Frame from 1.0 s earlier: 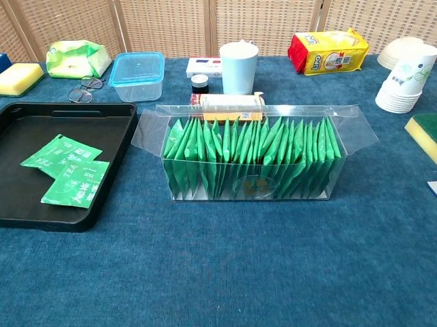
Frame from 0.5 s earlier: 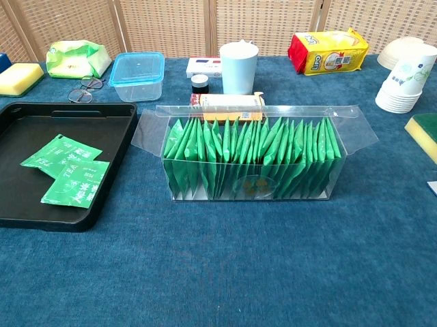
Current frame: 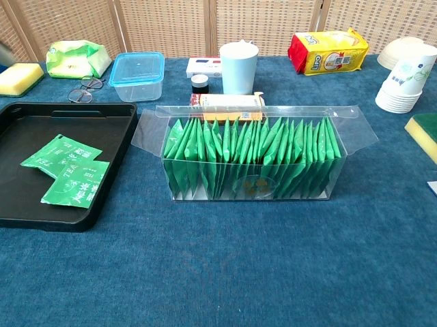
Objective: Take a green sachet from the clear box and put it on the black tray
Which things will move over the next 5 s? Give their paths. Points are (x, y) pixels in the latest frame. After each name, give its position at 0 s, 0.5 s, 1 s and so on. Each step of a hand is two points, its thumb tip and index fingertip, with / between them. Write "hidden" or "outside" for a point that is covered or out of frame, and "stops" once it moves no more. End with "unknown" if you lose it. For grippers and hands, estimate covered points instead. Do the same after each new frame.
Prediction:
clear plastic box with hinged lid: (253, 153) (253, 153) (253, 153) (270, 141) (270, 134) (270, 134) (269, 138) stops
green tea sachet: (226, 153) (226, 153) (226, 153) (242, 152) (243, 152) (244, 151) (247, 154) stops
five-fingered robot hand: outside (109, 112)/(141, 72) (183, 117)/(214, 87) (216, 81)/(218, 96) (219, 66)/(210, 90) (224, 64)/(208, 87) (218, 70)/(206, 85) (206, 66)/(212, 49) (195, 28)/(210, 8) (192, 70)/(217, 53) (218, 105)/(242, 93)

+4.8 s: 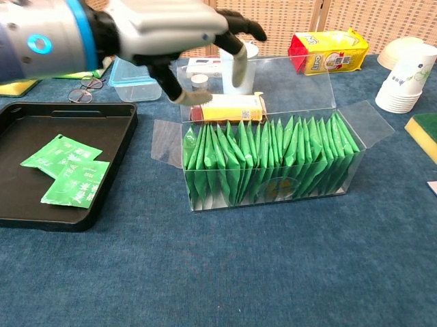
green tea sachet: (247, 156) (247, 156) (247, 156) (247, 156) (246, 156) (245, 155) (246, 152) (260, 85) (229, 33) (121, 33) (41, 80)
five-fingered robot hand: (212, 97)/(237, 85) (227, 116)/(249, 105) (233, 127)/(254, 118) (231, 129)/(251, 120) (234, 131)/(249, 123) (236, 130)/(243, 124) (238, 126)/(241, 121) (234, 70)/(237, 63) (191, 22)/(195, 17) (84, 21)/(87, 18) (7, 70)/(5, 63)

